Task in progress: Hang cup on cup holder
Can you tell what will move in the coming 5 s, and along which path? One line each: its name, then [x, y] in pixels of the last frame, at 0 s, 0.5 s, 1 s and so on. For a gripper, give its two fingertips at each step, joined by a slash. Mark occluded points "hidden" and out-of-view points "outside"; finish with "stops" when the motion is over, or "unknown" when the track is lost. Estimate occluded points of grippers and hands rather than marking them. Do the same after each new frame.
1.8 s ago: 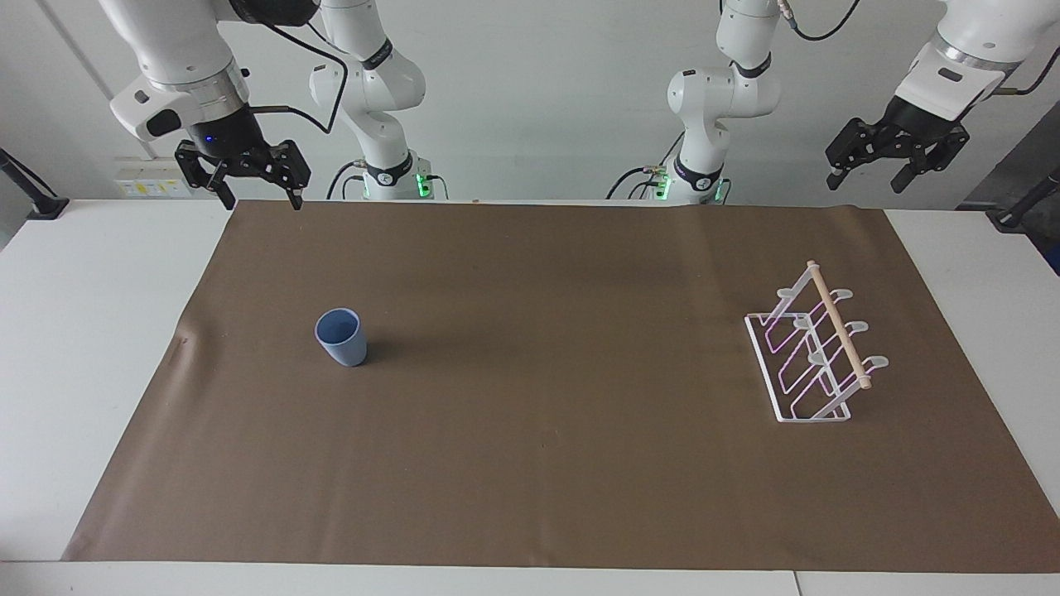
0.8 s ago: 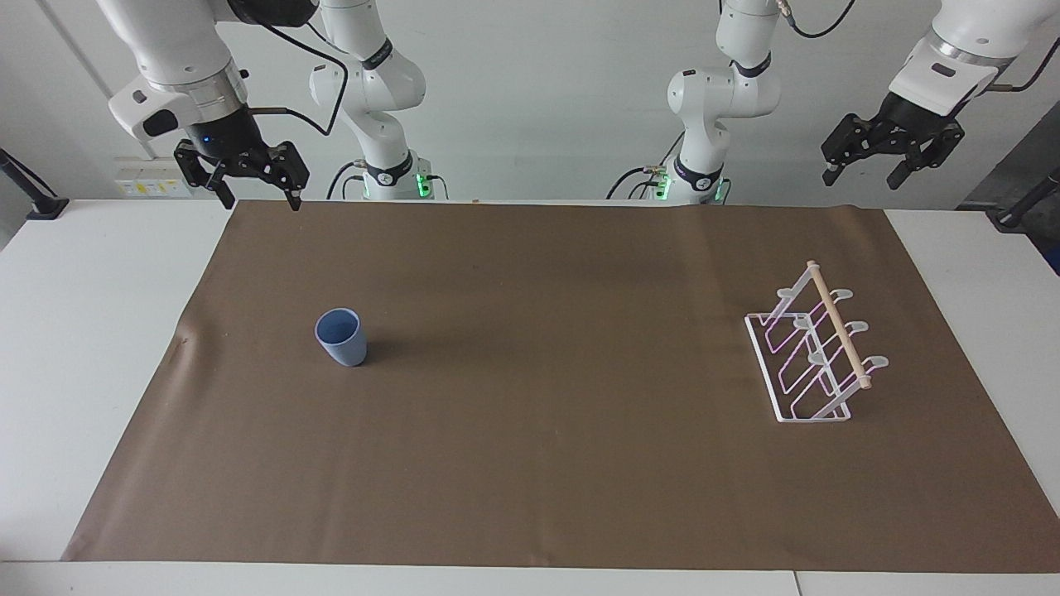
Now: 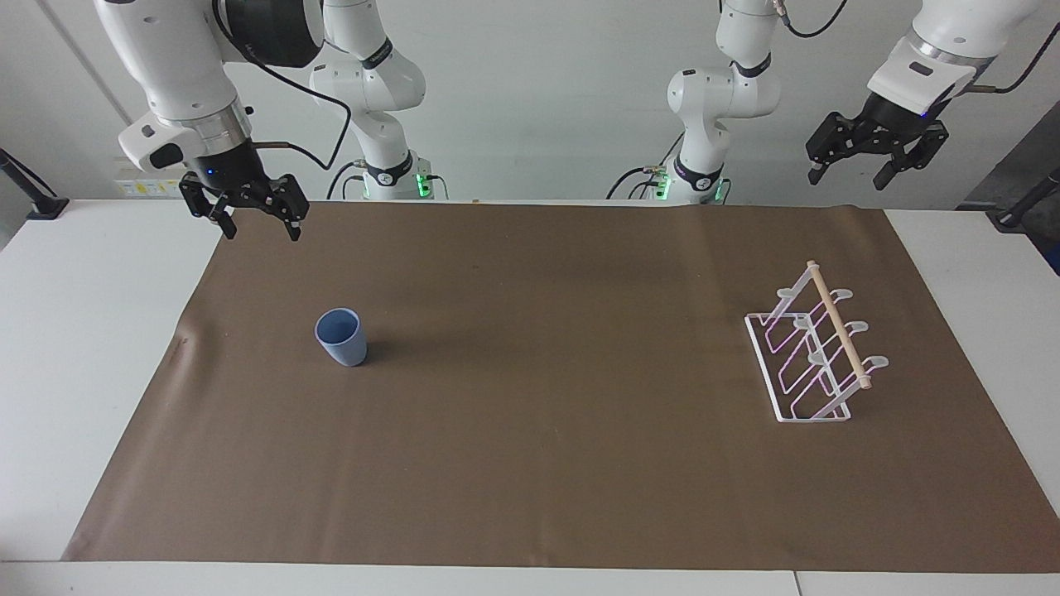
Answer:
blue plastic cup: [341, 338] [341, 338] [341, 338] [341, 338] [341, 338] [341, 336] [355, 325] [367, 317] [431, 261] [480, 201] [532, 170]
robot's left gripper: [815, 179]/[876, 183] [819, 179]/[879, 183] [823, 179]/[884, 183] [823, 180]/[883, 183] [826, 179]/[886, 183] [820, 176]/[881, 180] [819, 175]/[880, 179] [815, 174]/[875, 180] [813, 177]/[874, 190] [806, 174]/[869, 201] [758, 147]/[811, 190]
robot's right gripper: [246, 266]/[304, 266] [262, 325]/[315, 321] [277, 335]/[328, 330] [291, 337]/[336, 331] [316, 338]/[322, 337] [315, 338]/[317, 338] [336, 318]/[338, 318] [377, 300]/[379, 299] [429, 251]/[430, 249] [455, 207]/[455, 205] [512, 191]/[512, 189]

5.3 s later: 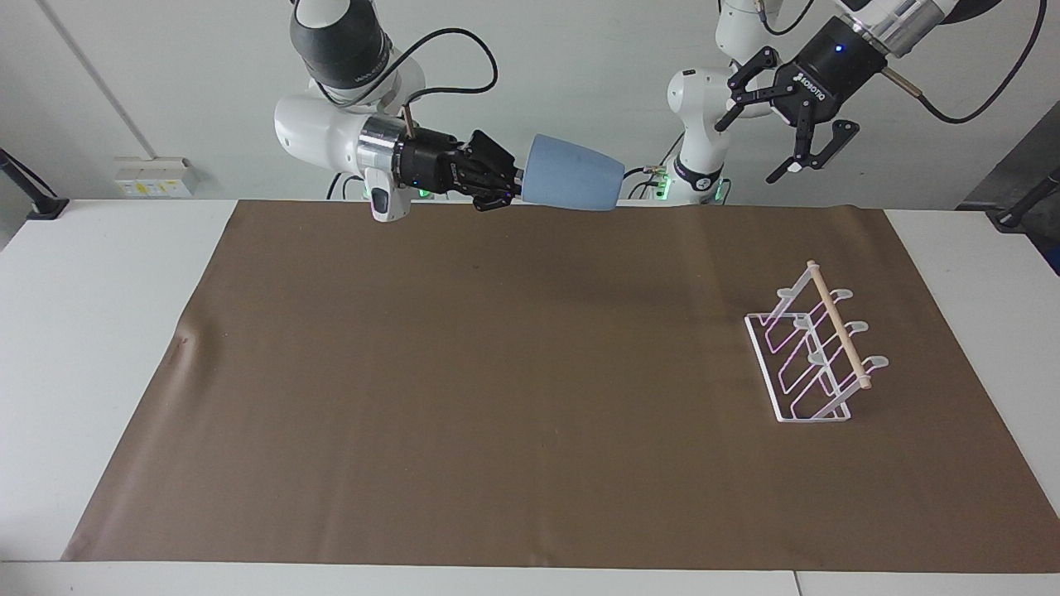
blue plastic cup: [571, 174] [580, 174] [596, 172] [604, 169] [603, 169] [601, 167] [598, 166] [593, 164] [588, 164] [591, 169] [622, 191]
robot's left gripper: [725, 131]/[773, 178] [717, 118]/[758, 164] [686, 112]/[724, 155] [644, 141]/[675, 185] [618, 151]/[643, 196] [593, 154]/[617, 197] [592, 154]/[614, 194] [590, 151]/[612, 190] [584, 152]/[604, 188] [584, 153]/[604, 190] [616, 176]/[638, 211]
robot's right gripper: [546, 192]/[546, 190] [553, 194]/[553, 192] [570, 192]/[570, 190] [574, 189]/[575, 187] [573, 190]/[573, 188] [573, 188]/[573, 186] [571, 187]/[572, 185] [569, 185]/[570, 181] [562, 193]/[569, 161] [551, 196]/[562, 145] [503, 230]/[525, 189]

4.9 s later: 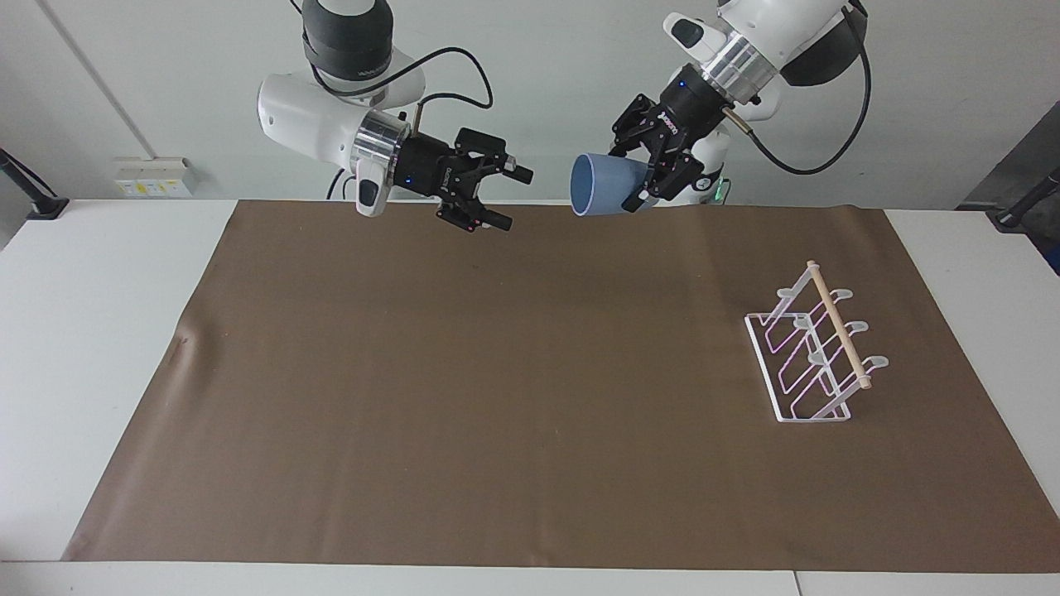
blue plastic cup: [609, 184] [678, 220] [736, 247] [788, 284] [828, 306] [838, 332] [829, 346] [830, 354] [830, 357] [810, 370] [802, 374]
robot's left gripper: [605, 169]/[626, 204] [673, 203]/[697, 235] [741, 238]/[766, 269] [796, 274]/[819, 306] [833, 288]/[845, 325] [842, 314]/[847, 353] [832, 327]/[833, 366] [831, 334]/[832, 372] [832, 337]/[832, 374] [831, 332]/[830, 377] [835, 324]/[845, 368]
robot's right gripper: [514, 223]/[533, 179] [433, 265]/[473, 240] [343, 283]/[394, 272] [295, 273]/[352, 270] [237, 222]/[298, 224] stops

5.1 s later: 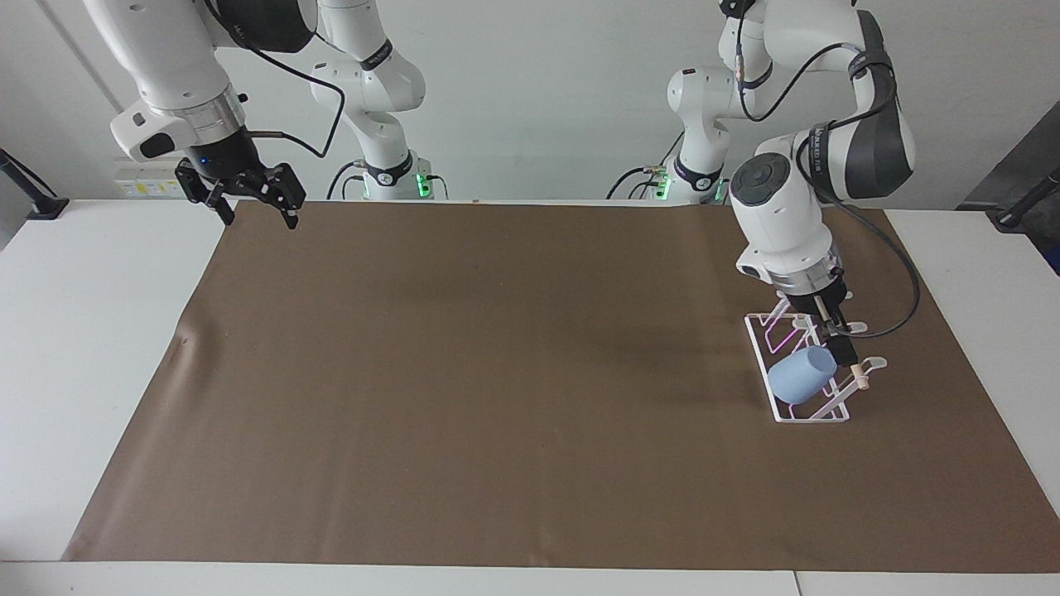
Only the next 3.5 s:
robot's left gripper: [833, 317]/[852, 360] [808, 278]/[860, 307] [790, 231]/[852, 238] [821, 210]/[877, 207] [825, 187]/[882, 181] [833, 187]/[889, 181] [845, 187]/[901, 181] [847, 186]/[904, 181]

